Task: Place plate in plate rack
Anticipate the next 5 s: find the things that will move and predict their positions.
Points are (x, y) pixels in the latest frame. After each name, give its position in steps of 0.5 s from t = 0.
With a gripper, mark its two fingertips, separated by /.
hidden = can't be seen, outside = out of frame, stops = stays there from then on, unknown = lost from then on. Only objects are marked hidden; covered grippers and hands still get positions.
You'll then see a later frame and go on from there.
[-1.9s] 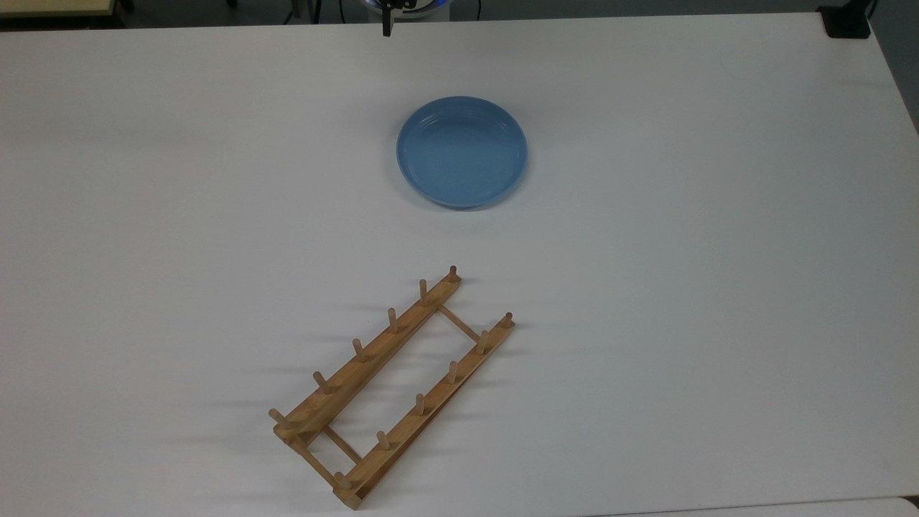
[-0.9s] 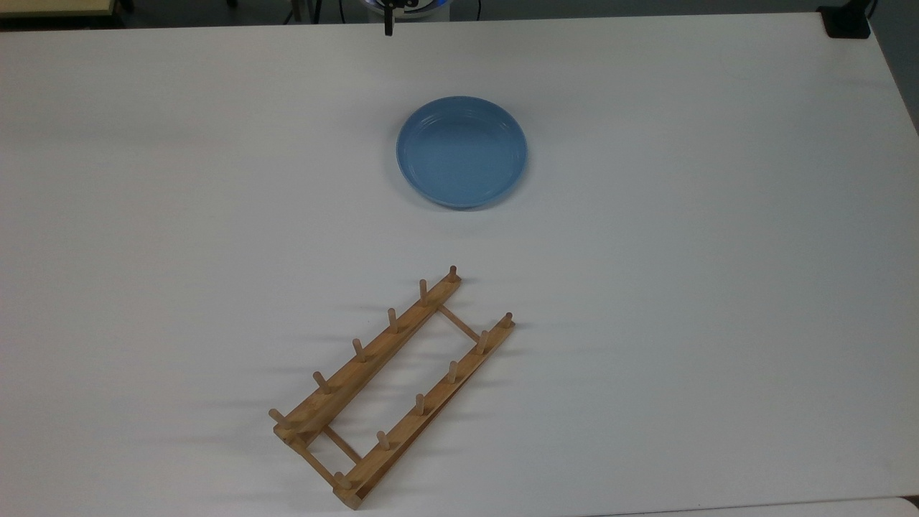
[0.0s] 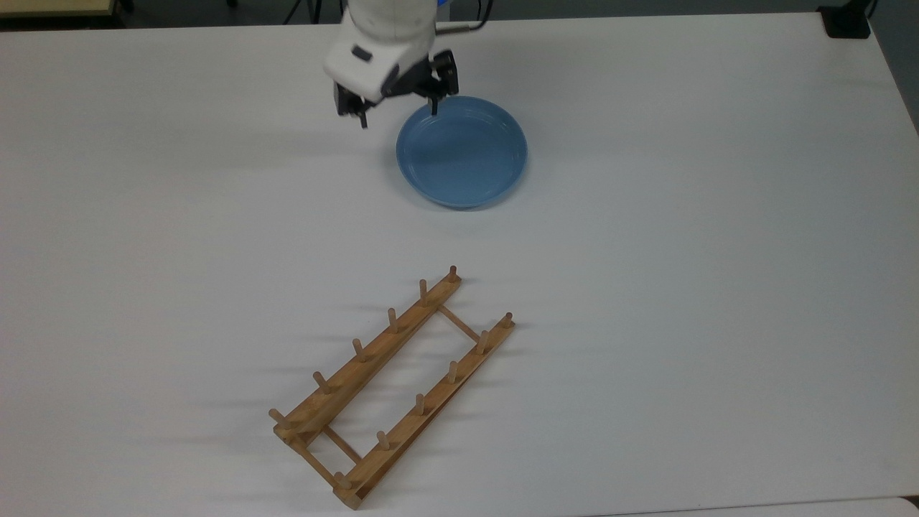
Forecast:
blue plate: (461, 152) (461, 152) (461, 151) (458, 152) (458, 152) (462, 162) (457, 167) (450, 194) (439, 250) (399, 306) (380, 325)
black two-finger gripper: (365, 126)/(434, 115) (387, 163)/(426, 155) (392, 167)/(423, 161) (388, 168)/(420, 164) (384, 171)/(415, 166) (397, 177)/(405, 175) (382, 172)/(391, 170) (362, 180)/(373, 180) (336, 212)/(350, 213) (306, 256)/(320, 253) (292, 264)/(307, 263)

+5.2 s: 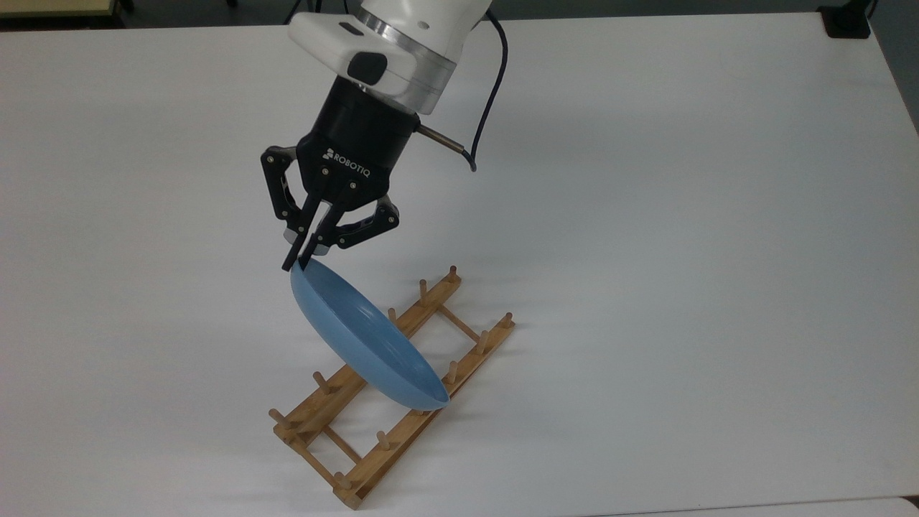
blue plate: (370, 335) (413, 349) (422, 352) (410, 354) (404, 354) (389, 349) (376, 334) (383, 340) (391, 345) stops
black two-finger gripper: (286, 269)/(300, 269) (327, 297)/(340, 294) (333, 304)/(346, 301) (324, 301)/(337, 299) (320, 302)/(334, 301) (305, 298)/(333, 304) (284, 275)/(365, 304) (307, 247)/(397, 284) (347, 193)/(433, 230) (378, 95)/(464, 117) (346, 45)/(437, 52)

